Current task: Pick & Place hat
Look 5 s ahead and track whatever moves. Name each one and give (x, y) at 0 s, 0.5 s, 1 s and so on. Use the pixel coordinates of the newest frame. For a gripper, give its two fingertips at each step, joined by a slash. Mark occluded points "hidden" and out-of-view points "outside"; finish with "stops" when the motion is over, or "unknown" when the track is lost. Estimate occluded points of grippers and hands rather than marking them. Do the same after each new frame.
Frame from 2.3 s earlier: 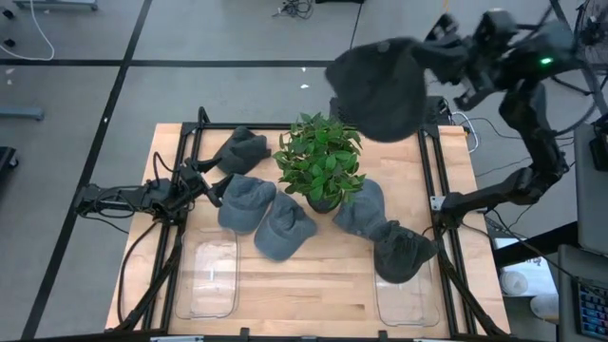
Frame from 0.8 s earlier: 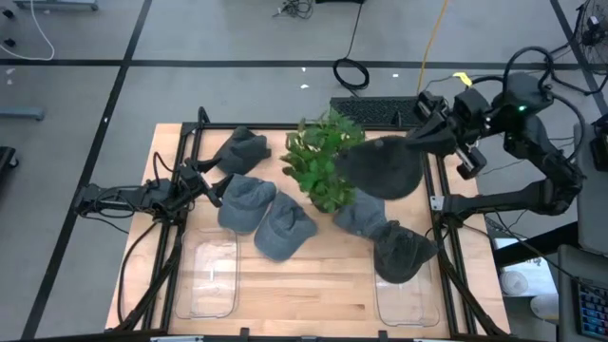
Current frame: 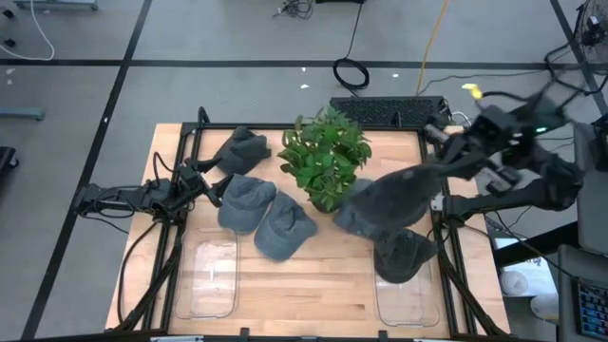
black baseball cap: (395, 197) (377, 231) (374, 237) (376, 241) (380, 249) (383, 251) (380, 236) (385, 233) (401, 227) (414, 218) (413, 221)
robot's left gripper: (222, 159)/(233, 175) (222, 159)/(233, 175) (222, 159)/(233, 175) (222, 159)/(233, 175) (222, 159)/(233, 175) (222, 159)/(233, 175) (221, 158)/(233, 173) (223, 157)/(226, 177) (243, 146)/(244, 175) (280, 137)/(281, 172) (327, 159)/(325, 201)
robot's right gripper: (439, 170)/(439, 170) (405, 216)/(405, 216) (393, 228)/(393, 228) (392, 243)/(392, 243) (407, 244)/(407, 244) (417, 245)/(417, 245) (409, 220)/(409, 220) (408, 218)/(408, 218) (442, 211)/(442, 211) (465, 199)/(465, 199) (458, 205)/(458, 205)

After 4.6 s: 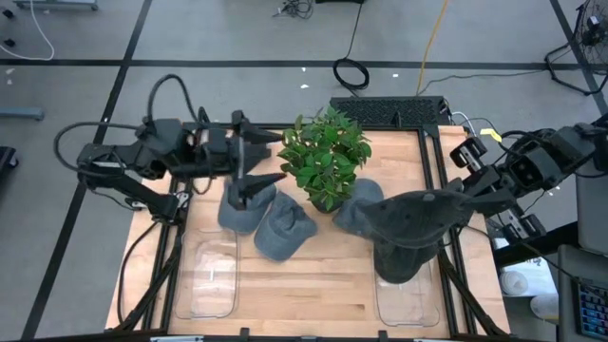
black baseball cap: (414, 218) (412, 221) (404, 226) (400, 230) (396, 233) (309, 273) (316, 242) (316, 251) (316, 260) (317, 266) (320, 260)
robot's left gripper: (288, 138)/(289, 174) (337, 168)/(333, 210) (368, 197)/(362, 237) (372, 213)/(368, 234) (365, 233)/(365, 234) (323, 241)/(323, 242) (315, 245)/(315, 245) (326, 249)/(326, 249) (327, 259)/(327, 259) (329, 254)/(329, 254) (327, 252)/(327, 252)
robot's right gripper: (464, 200)/(464, 200) (458, 206)/(458, 206) (451, 212)/(451, 212) (443, 220)/(443, 219) (434, 218)/(434, 218) (448, 229)/(435, 215) (406, 219)/(397, 194) (368, 244)/(361, 219) (361, 244)/(353, 220) (346, 248)/(340, 225) (347, 253)/(340, 236)

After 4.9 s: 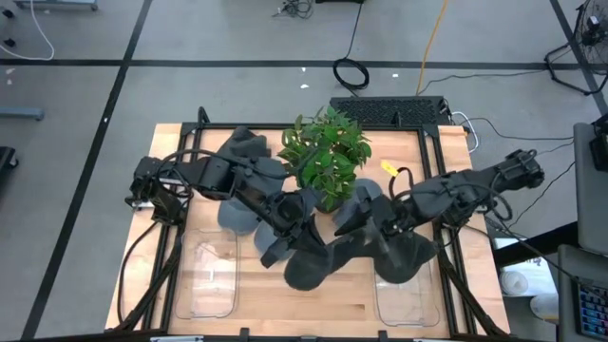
black baseball cap: (320, 260) (321, 261) (331, 254) (360, 263) (385, 264) (407, 282) (407, 276) stops
robot's left gripper: (327, 253)/(327, 253) (328, 251)/(328, 251) (326, 251)/(325, 253) (323, 224)/(316, 234) (330, 188)/(328, 196) (316, 143)/(316, 149) (310, 140)/(310, 147) (310, 141)/(309, 148) (309, 150)/(308, 155) (306, 160)/(302, 167) (305, 156)/(303, 160)
robot's right gripper: (346, 255)/(338, 236) (346, 251)/(342, 243) (352, 242)/(351, 241) (385, 250)/(384, 249) (406, 265)/(406, 264) (422, 281)/(421, 280) (416, 280)/(416, 279) (406, 273)/(406, 272) (405, 261)/(405, 259) (416, 268)/(414, 259) (451, 254)/(438, 242)

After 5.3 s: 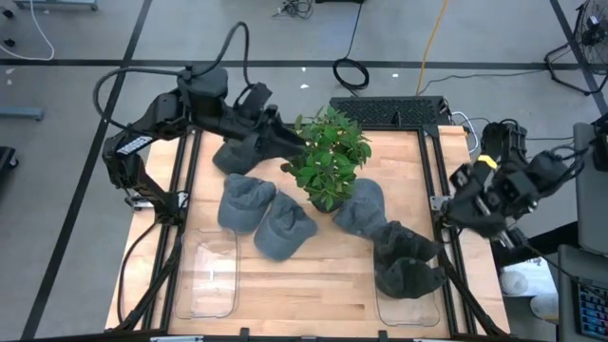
robot's left gripper: (306, 143)/(303, 152) (247, 108)/(255, 115) (199, 105)/(208, 103) (181, 115)/(192, 113) (194, 140)/(203, 137) (203, 158)/(211, 153) (212, 170)/(217, 162) (215, 178)/(220, 170) (216, 172)/(221, 165) (218, 165)/(223, 158) (228, 162)/(228, 161)
robot's right gripper: (458, 218)/(447, 202) (460, 185)/(453, 168) (451, 184)/(447, 167) (449, 187)/(446, 170) (449, 188)/(446, 170) (448, 190)/(444, 173) (447, 194)/(443, 176) (447, 193)/(444, 175) (447, 190)/(444, 173) stops

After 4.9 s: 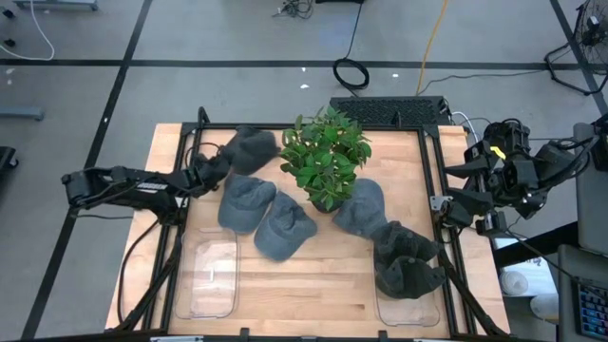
dark gray baseball cap: (250, 149) (252, 146) (252, 132) (243, 102) (234, 79) (225, 56) (235, 41) (283, 62) (320, 88) (330, 99) (332, 105)
robot's left gripper: (227, 162)/(228, 161) (233, 150)/(233, 150) (237, 141)/(237, 141) (221, 120)/(221, 120) (214, 114)/(215, 115) (208, 95)/(208, 96) (179, 77)/(179, 78) (234, 92)/(234, 94) (266, 119)/(266, 121) (271, 125)/(270, 127) (272, 127)/(271, 128)
robot's right gripper: (445, 188)/(443, 171) (448, 183)/(445, 167) (448, 182)/(446, 165) (447, 177)/(445, 161) (447, 176)/(445, 161) (442, 170)/(442, 155) (442, 170)/(442, 156) (445, 165)/(445, 151) (461, 151)/(465, 126) (486, 123)/(488, 93) (478, 118)/(486, 88)

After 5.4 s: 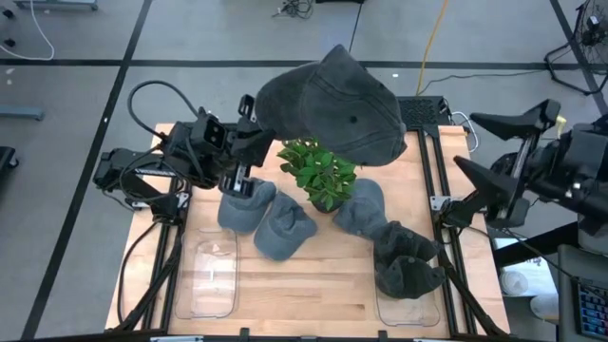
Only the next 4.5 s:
dark gray baseball cap: (333, 109) (333, 117) (334, 125) (337, 125) (340, 124) (343, 124) (348, 124) (366, 150) (394, 192) (422, 234)
robot's left gripper: (273, 130)/(273, 131) (274, 134)/(274, 136) (273, 139)/(273, 140) (276, 136)/(276, 138) (279, 137)/(278, 138) (285, 132)/(285, 133) (293, 131)/(293, 132) (290, 128)/(290, 130) (308, 147)/(302, 159) (310, 155)/(301, 165)
robot's right gripper: (456, 153)/(471, 116) (496, 230)/(496, 177) (463, 141)/(473, 101) (436, 221)/(425, 175) (390, 166)/(388, 128) (399, 168)/(392, 134) (384, 171)/(379, 140) (389, 154)/(389, 151) (432, 173)/(430, 171) (441, 228)/(439, 226)

